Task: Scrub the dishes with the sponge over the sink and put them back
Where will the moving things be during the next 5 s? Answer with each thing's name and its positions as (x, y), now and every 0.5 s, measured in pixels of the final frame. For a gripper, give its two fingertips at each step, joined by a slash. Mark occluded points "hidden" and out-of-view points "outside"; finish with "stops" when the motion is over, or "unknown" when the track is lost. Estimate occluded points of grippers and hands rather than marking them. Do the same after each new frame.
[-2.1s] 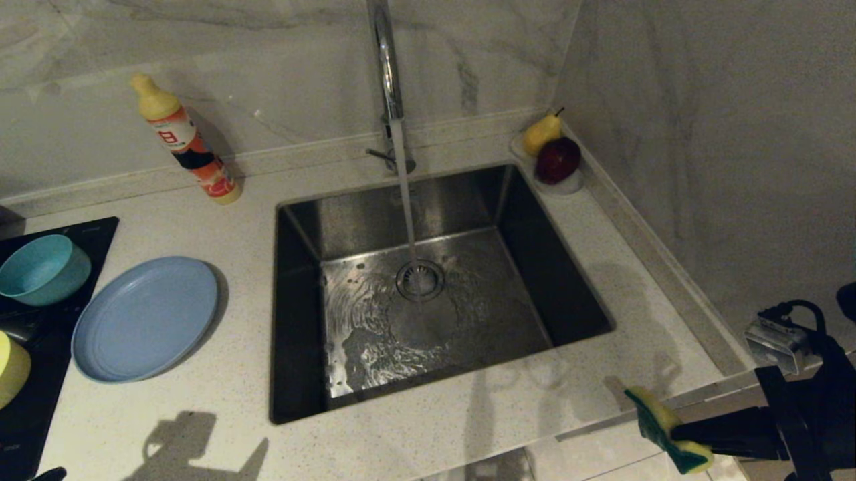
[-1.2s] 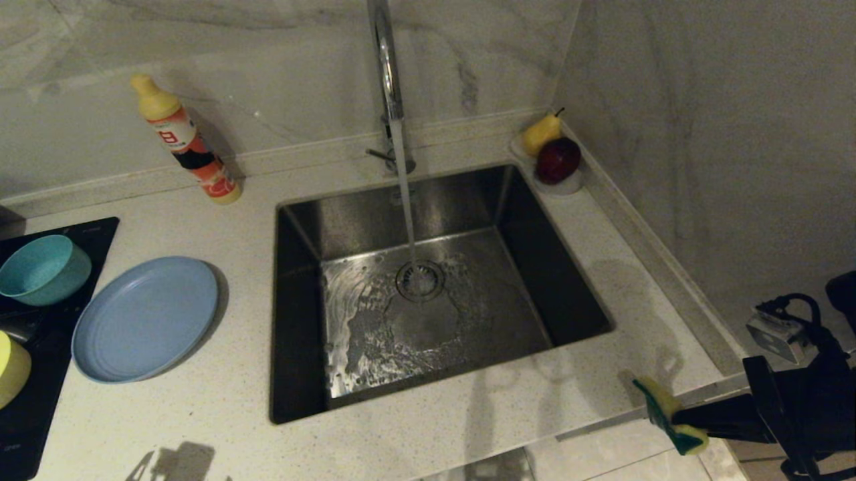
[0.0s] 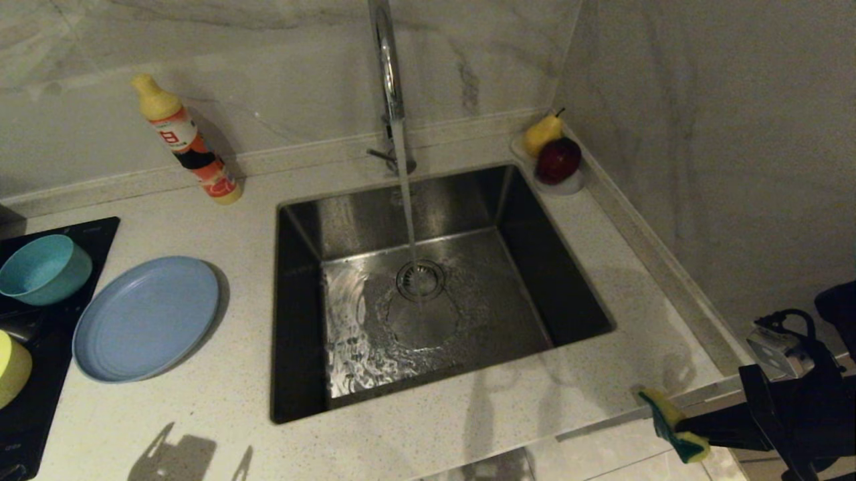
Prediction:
yellow and green sponge: (673, 426) (666, 412) (664, 409) (656, 408) (655, 409) (660, 405) (666, 400) (661, 373) (651, 338) (644, 304) (638, 297)
robot's left gripper: (20, 476)/outside outside outside outside outside outside stops
robot's right gripper: (681, 430)/(682, 432) (673, 414)/(674, 415) (674, 412)/(674, 413) (660, 410)/(661, 411) (659, 416)/(659, 417) (669, 420)/(670, 421) (672, 416)/(673, 416) (661, 374)/(662, 374) (655, 346)/(656, 346) (646, 315)/(647, 315) (636, 311)/(637, 310)

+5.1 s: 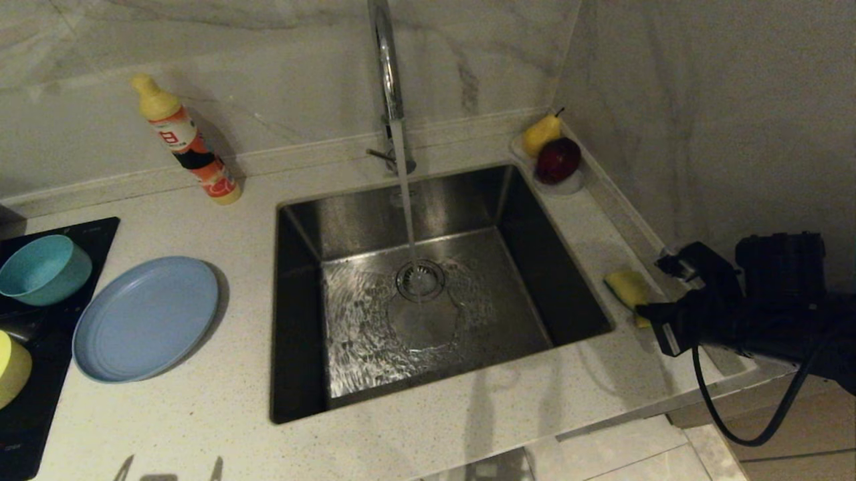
robot's right gripper: (636, 311)/(637, 310) (635, 310)/(636, 309) (622, 316)/(649, 301) (615, 320)/(659, 299) (602, 299)/(647, 286) (680, 239)/(682, 239) (854, 247)/outside outside outside outside outside

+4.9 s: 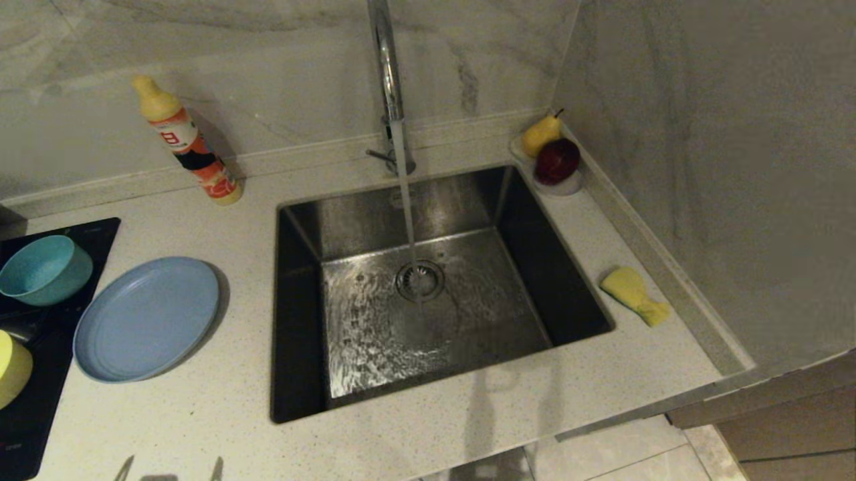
robot's left gripper: outside outside outside outside outside outside/(10, 210) (220, 193)/(270, 156) (293, 200)/(337, 164) (321, 191)/(340, 170) (360, 204)/(360, 204) (358, 179)/(358, 179)

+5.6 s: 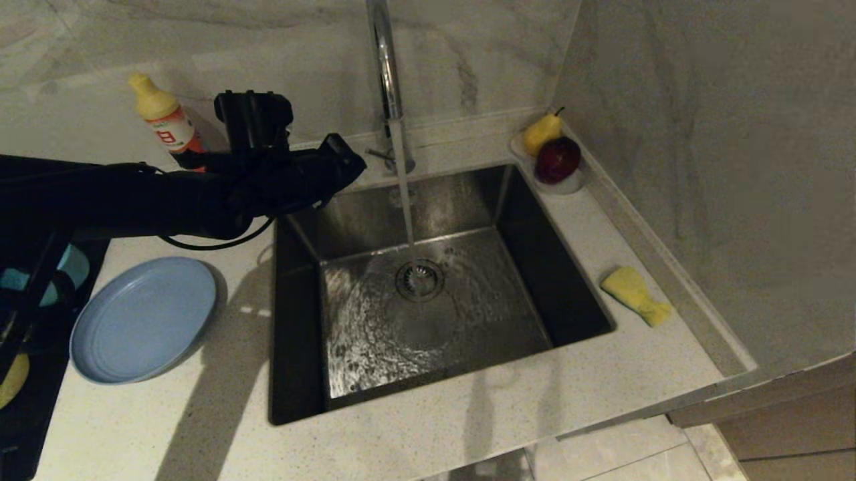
robot's left gripper: (359, 166)/(359, 165) (365, 169)/(365, 168) (366, 168)/(366, 168) (366, 159)/(367, 158) (369, 154)/(369, 153) (366, 146)/(367, 145) (363, 142)/(363, 142) (347, 139)/(348, 138) (290, 139)/(290, 138) (154, 175)/(155, 174) (66, 233)/(68, 233)

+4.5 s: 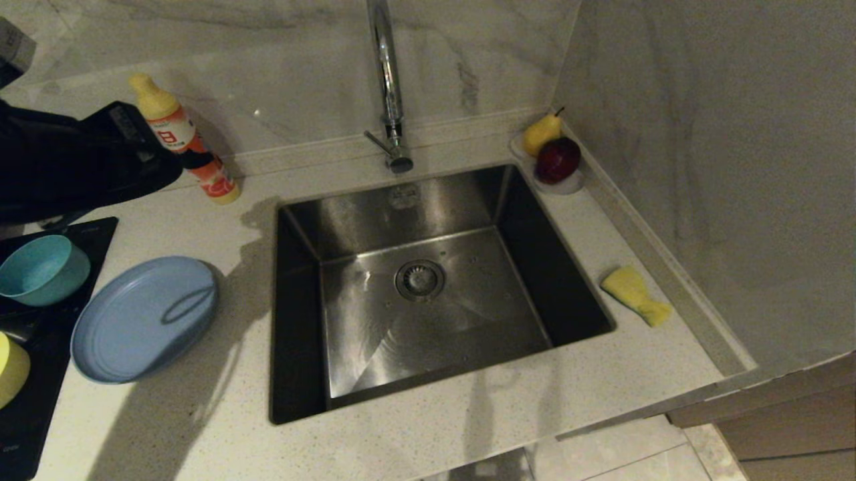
robot's left gripper: (165, 171)/(166, 171) (72, 229)/(73, 229) (12, 264)/(13, 264) outside outside outside/(17, 367) outside/(29, 361) outside/(33, 348) outside/(27, 335) outside/(40, 334) outside/(62, 334)

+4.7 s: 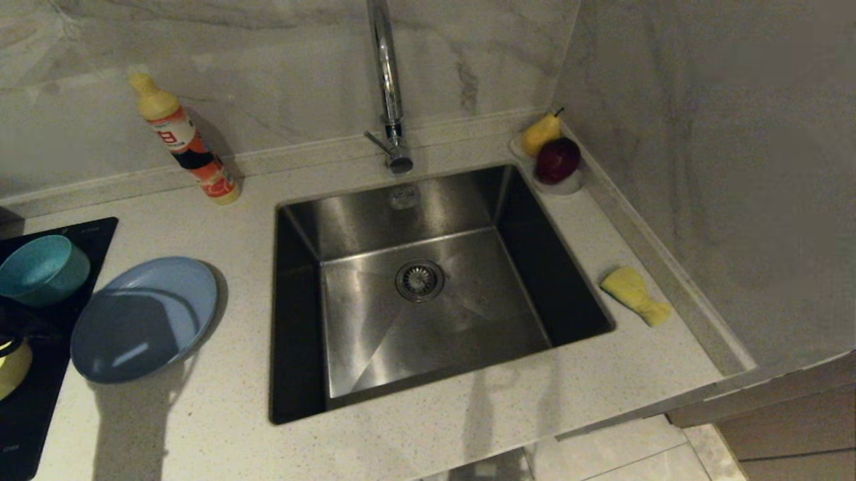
yellow bowl: (7, 366) (7, 366) (8, 370) (6, 388) (1, 347) (22, 327) (51, 315) (97, 301) (133, 303) (135, 308) (131, 315)
robot's left gripper: outside/(55, 333) outside/(63, 339) (27, 369)/(40, 360) (21, 361)/(22, 360) outside (50, 282)/(51, 281) (89, 266)/(90, 265) (134, 259)/(135, 258) (178, 270)/(179, 269) (174, 283)/(175, 282) (165, 289)/(166, 288)

